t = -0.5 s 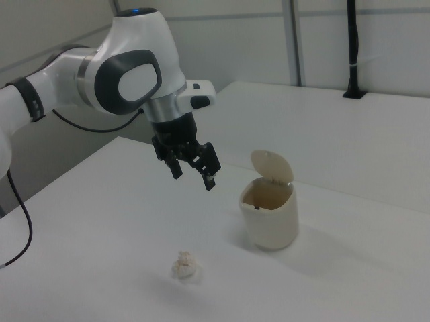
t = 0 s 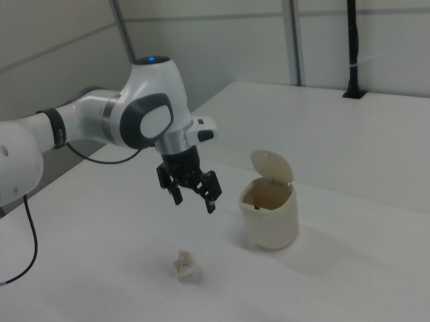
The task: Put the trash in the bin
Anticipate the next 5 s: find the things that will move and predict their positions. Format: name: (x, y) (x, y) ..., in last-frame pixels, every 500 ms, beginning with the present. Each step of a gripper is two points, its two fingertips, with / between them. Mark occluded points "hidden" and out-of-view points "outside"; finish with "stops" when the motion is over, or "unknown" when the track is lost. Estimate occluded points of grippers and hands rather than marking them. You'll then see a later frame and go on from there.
crumpled white paper: (184, 265) (184, 265) (184, 265) (184, 262) (190, 249) (220, 218) (250, 188) hidden hidden hidden hidden
gripper: (212, 211)/(182, 204) (191, 241)/(162, 235) (198, 260)/(168, 257) (195, 266)/(173, 265) (199, 247)/(186, 246) (239, 195)/(226, 193) (266, 181)/(253, 178) (269, 179)/(246, 172) (257, 175)/(227, 166) (233, 178)/(202, 168) (217, 187)/(185, 176)

